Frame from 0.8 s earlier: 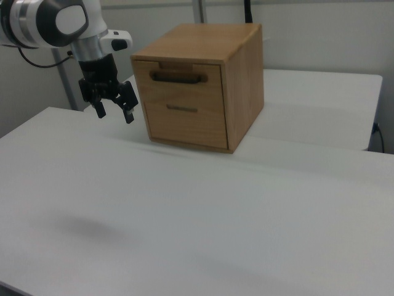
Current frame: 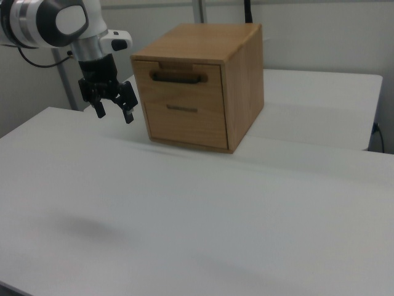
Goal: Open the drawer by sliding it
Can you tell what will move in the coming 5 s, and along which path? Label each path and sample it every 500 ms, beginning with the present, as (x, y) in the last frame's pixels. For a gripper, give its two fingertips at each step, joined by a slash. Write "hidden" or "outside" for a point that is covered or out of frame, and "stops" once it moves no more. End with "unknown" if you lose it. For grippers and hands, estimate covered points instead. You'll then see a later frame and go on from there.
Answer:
wooden drawer with black handle: (179, 84) (179, 84) (179, 84) (179, 84) (179, 84) (179, 84) (179, 84) (179, 85) (177, 87) (174, 91) (169, 96)
gripper: (131, 122)/(105, 117) (130, 122)/(105, 117) (133, 119)/(114, 110) (142, 105)/(141, 83) (162, 101)/(165, 77) (171, 99)/(176, 75) (174, 100)/(178, 79) (176, 98)/(179, 80) (178, 90)/(178, 86) (172, 95)/(173, 92) (163, 105)/(164, 102)

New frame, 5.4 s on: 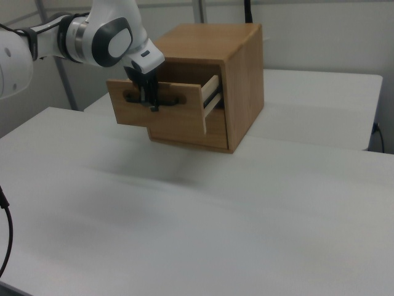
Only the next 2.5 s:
gripper: (157, 110)/(157, 107) (154, 113)/(155, 110) (147, 124)/(147, 116) (138, 124)/(136, 106) (125, 113)/(119, 96) (132, 112)/(113, 102)

